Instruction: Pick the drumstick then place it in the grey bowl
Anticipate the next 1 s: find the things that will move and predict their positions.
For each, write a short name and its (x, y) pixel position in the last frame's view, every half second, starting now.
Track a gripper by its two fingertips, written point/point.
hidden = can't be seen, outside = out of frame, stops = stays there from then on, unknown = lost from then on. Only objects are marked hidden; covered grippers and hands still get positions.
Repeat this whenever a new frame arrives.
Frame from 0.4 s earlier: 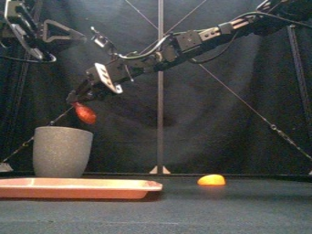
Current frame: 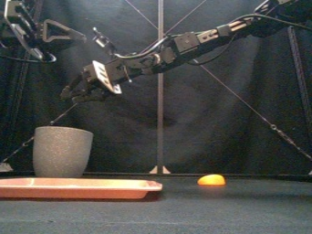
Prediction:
right gripper: (61, 98)/(73, 100) (109, 84)/(117, 89) (155, 63)/(160, 72)

